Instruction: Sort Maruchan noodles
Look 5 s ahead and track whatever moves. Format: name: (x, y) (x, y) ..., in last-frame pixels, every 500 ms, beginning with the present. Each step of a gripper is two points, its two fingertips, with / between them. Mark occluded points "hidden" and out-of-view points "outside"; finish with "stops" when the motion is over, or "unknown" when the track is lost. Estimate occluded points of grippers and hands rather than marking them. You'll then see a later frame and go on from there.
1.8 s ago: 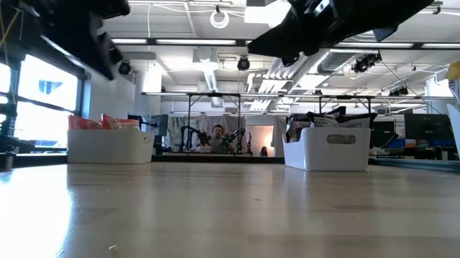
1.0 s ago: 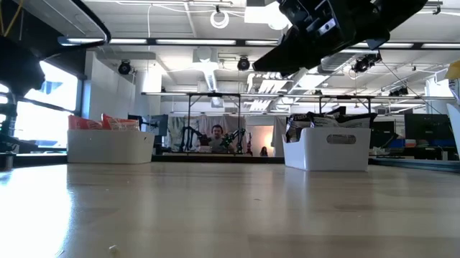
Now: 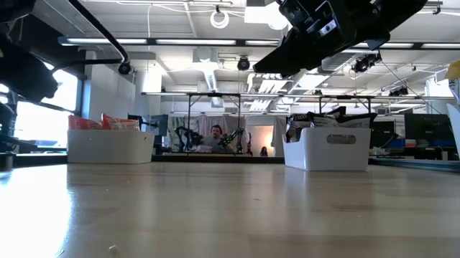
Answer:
red Maruchan noodle packet: hidden (14, 159) (45, 151) (97, 136) (121, 123) (127, 110) (131, 99) (134, 87) (166, 70) (175, 57) (171, 9)
robot's left gripper: outside outside (120, 135)/(120, 135) (160, 94)/(160, 94) (166, 85)/(166, 85) (173, 77)/(173, 77) (178, 70)/(178, 70) (152, 31)/(153, 29) (123, 51)/(123, 50) (154, 21)/(154, 11) (159, 10)/outside
robot's right gripper: (255, 67)/(255, 67) (254, 69)/(254, 69) (224, 113)/(224, 126) (156, 92)/(160, 125) (122, 114)/(136, 139) (129, 110)/(144, 130) (130, 98)/(143, 110) (144, 108)/(147, 108) (193, 86)/(194, 85) (205, 58)/(205, 56) (201, 15)/(202, 14)

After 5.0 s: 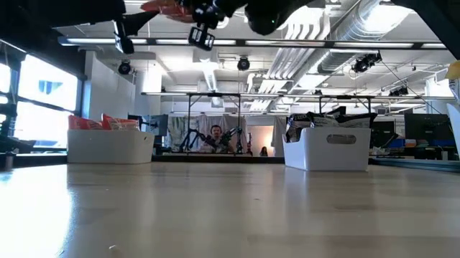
red Maruchan noodle packet: (171, 9) (171, 12) (170, 10) (170, 11) (167, 6) (167, 6) (169, 8) (170, 10) (172, 43) (173, 89) (180, 53)
robot's left gripper: (159, 10)/outside (170, 11)/outside (165, 9)/outside (167, 14)/outside (170, 14)/outside (166, 8)/outside (164, 12)/outside (163, 8)/(163, 8) (154, 24)/(154, 24) (158, 42)/(158, 42) (157, 38)/(156, 22)
robot's right gripper: (201, 15)/(202, 14) (194, 13)/(195, 12) (196, 12)/(196, 11) (195, 13)/(196, 12) (196, 2)/(197, 1) (189, 12)/(189, 11) (185, 17)/(185, 16) (190, 25)/(194, 17) (201, 42)/(202, 42) (204, 82)/(204, 82) (208, 43)/(208, 43)

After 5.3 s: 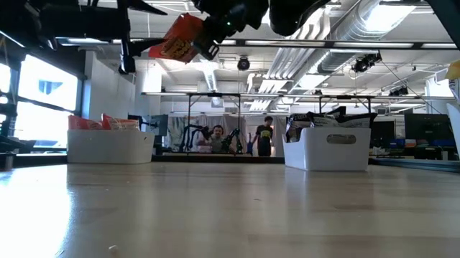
red Maruchan noodle packet: (179, 39) (177, 36) (174, 32) (169, 41) (159, 62) (141, 96) (139, 111) (136, 128) (132, 118) (130, 125) (133, 132)
robot's left gripper: (169, 38)/(168, 15) (169, 37)/(168, 15) (172, 40)/(172, 20) (167, 33)/(167, 32) (153, 53)/(153, 53) (139, 96)/(139, 96) (138, 110)/(139, 110) (133, 123)/(133, 123) (131, 108)/(131, 108) (127, 118)/(127, 117) (132, 127)/(133, 126)
robot's right gripper: (207, 31)/(207, 31) (203, 23)/(203, 23) (200, 24)/(200, 24) (203, 34)/(207, 29) (206, 88)/(207, 87) (212, 114)/(212, 114) (220, 126)/(220, 126) (220, 126)/(220, 126) (216, 123)/(216, 123) (215, 123)/(215, 123) (213, 122)/(213, 122)

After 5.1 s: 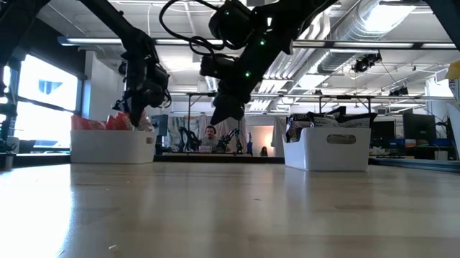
robot's left gripper: (132, 127)/(134, 126) (139, 135)/(140, 134) (143, 120)/(146, 119) (154, 130)/(154, 130) (153, 114)/(156, 113) (176, 81)/(177, 80) (162, 49)/(162, 49) (158, 58)/(158, 58) (158, 61)/(158, 61) (159, 67)/(159, 67) (158, 66)/(158, 66)
robot's right gripper: (213, 122)/(213, 122) (214, 123)/(214, 123) (214, 123)/(214, 123) (214, 123)/(214, 123) (212, 123)/(212, 123) (192, 116)/(192, 116) (245, 70)/(245, 70) (323, 131)/(323, 131) (315, 133)/(315, 133) (309, 126)/(309, 126) (302, 115)/(302, 115)

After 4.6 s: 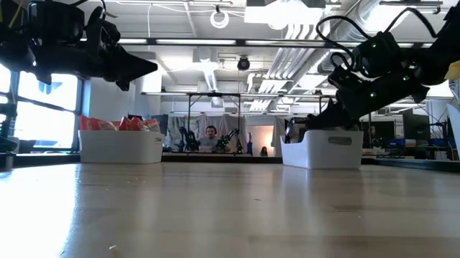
white bin of black packets: (322, 149) (322, 149) (318, 149) (310, 149) stops
robot's left gripper: (159, 67)/(159, 67) (158, 66)/(158, 66) (159, 67)/(159, 67) (159, 67)/(159, 67) (150, 70)/(150, 70) (141, 63)/(141, 62) (126, 52)/(126, 52) (126, 62)/(126, 62) (127, 69)/(127, 69) stops
robot's right gripper: (306, 126)/(306, 126) (312, 125)/(312, 125) (325, 146)/(325, 146) (308, 131)/(308, 131) (310, 75)/(310, 75) (331, 63)/(331, 63) (353, 58)/(353, 58) (348, 72)/(348, 72) (348, 78)/(348, 78) stops

